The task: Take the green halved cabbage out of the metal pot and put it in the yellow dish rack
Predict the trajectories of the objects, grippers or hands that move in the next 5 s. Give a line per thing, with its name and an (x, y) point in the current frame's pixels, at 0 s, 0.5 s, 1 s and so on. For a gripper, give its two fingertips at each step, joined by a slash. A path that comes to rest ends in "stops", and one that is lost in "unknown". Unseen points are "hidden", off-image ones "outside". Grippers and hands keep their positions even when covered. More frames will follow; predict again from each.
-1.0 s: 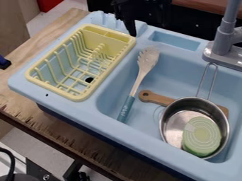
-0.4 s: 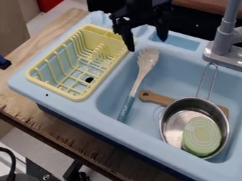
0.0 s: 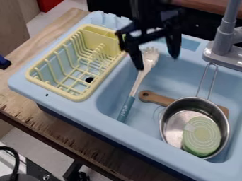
green halved cabbage: (202, 137) (202, 137) (202, 137) (202, 137) (199, 138) (196, 141) (197, 143) (195, 135) (194, 111) (155, 76) (120, 58)
metal pot: (195, 126) (195, 126) (195, 126) (195, 126) (194, 126) (194, 127) (194, 128) (191, 129) (189, 129) stops
black robot gripper: (140, 70)/(175, 58) (156, 106)/(197, 96) (173, 133)/(218, 128) (171, 138)/(214, 132) (169, 145)/(211, 139) (172, 147)/(210, 141) (177, 148)/(209, 142) (175, 139)/(206, 132) (173, 118)/(205, 106) (137, 83)/(165, 71) (104, 66)/(129, 53)

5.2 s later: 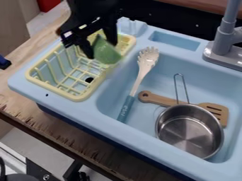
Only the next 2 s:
green halved cabbage: (105, 51) (96, 56) (91, 64) (91, 71) (92, 74)
black robot gripper: (91, 59)/(114, 46) (82, 64)/(104, 52) (77, 70)/(98, 58) (75, 70)/(100, 56) (74, 66)/(101, 50)

